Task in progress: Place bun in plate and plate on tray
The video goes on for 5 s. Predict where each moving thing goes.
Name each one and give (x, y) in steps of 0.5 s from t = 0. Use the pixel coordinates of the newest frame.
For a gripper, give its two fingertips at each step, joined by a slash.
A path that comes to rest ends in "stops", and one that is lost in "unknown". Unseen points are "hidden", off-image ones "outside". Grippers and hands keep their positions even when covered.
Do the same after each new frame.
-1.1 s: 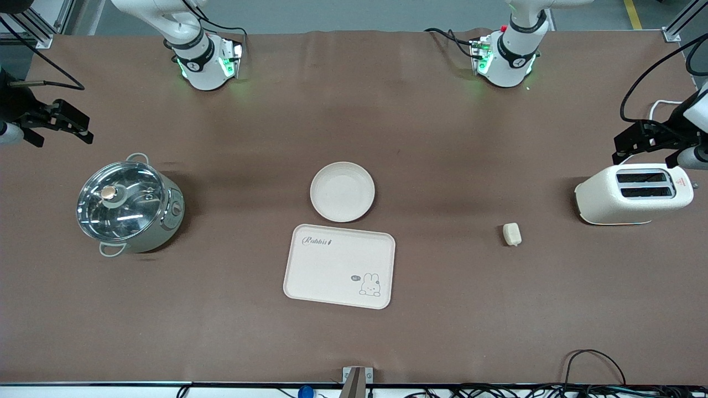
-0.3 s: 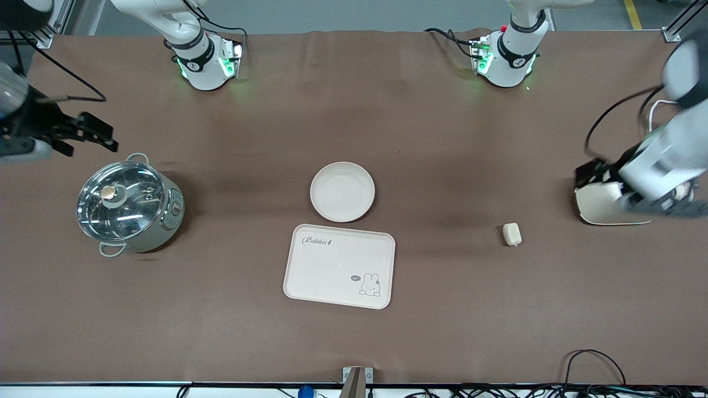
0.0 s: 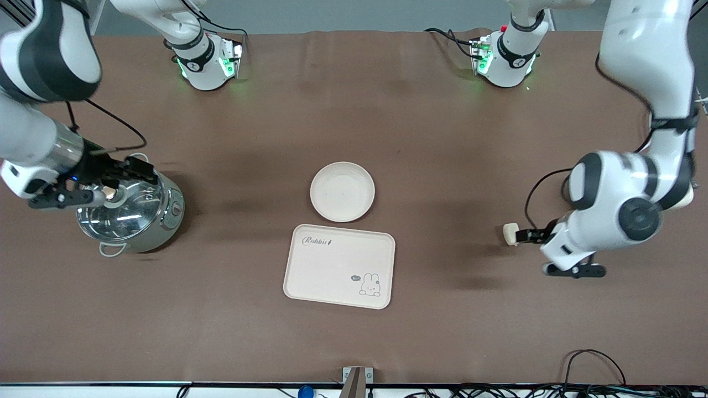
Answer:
small white bun: (512, 234) (512, 234) (512, 234) (512, 234) (496, 232) (424, 200) hidden hidden (347, 208) stops
robot's left gripper: (520, 239)/(553, 240) (502, 244)/(531, 244) (506, 238)/(524, 237) (509, 237)/(515, 237) (498, 236)/(499, 236) (423, 201)/(425, 200) (361, 182)/(362, 182) (345, 194)/(355, 192) (341, 198)/(369, 194) (410, 221)/(444, 220) (504, 217)/(543, 217)
robot's right gripper: (120, 185)/(155, 181) (170, 200)/(201, 195) (206, 201)/(233, 198) (225, 197)/(252, 193) (239, 196)/(265, 192) (257, 193)/(282, 189) (281, 187)/(306, 184) (306, 180)/(323, 180) (310, 182)/(319, 182) (311, 187)/(316, 188) (314, 188)/(315, 188)

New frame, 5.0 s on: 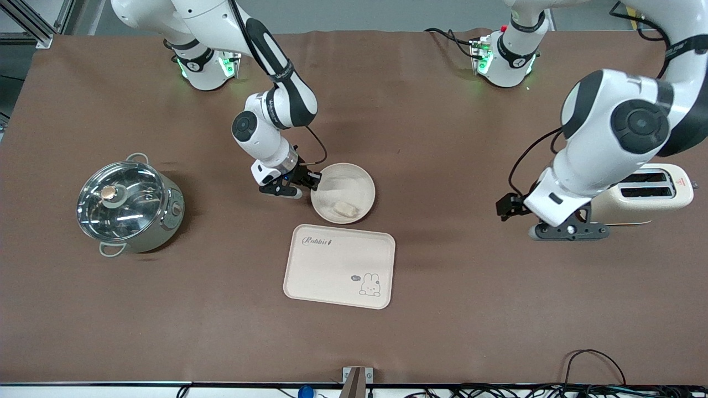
small white bun: (346, 209) (364, 219) (356, 258) (345, 273) (346, 274) (343, 277) stops
round cream plate: (343, 192) (361, 201) (354, 240) (341, 255) (341, 256) (339, 258) stops
robot's left gripper: (503, 217)/(543, 217) (565, 182)/(610, 185) (588, 161)/(637, 164) (591, 163)/(639, 165) (598, 164)/(645, 165) (595, 164)/(643, 166) (600, 164)/(649, 165) stops
robot's right gripper: (314, 188)/(315, 188) (332, 194)/(333, 194) (324, 233)/(325, 234) (310, 251)/(311, 251) (310, 252)/(311, 252) (308, 255)/(309, 256) (306, 256)/(307, 256) (296, 258)/(312, 259) (237, 247)/(263, 248) (75, 192)/(114, 188) (6, 142)/(57, 144)

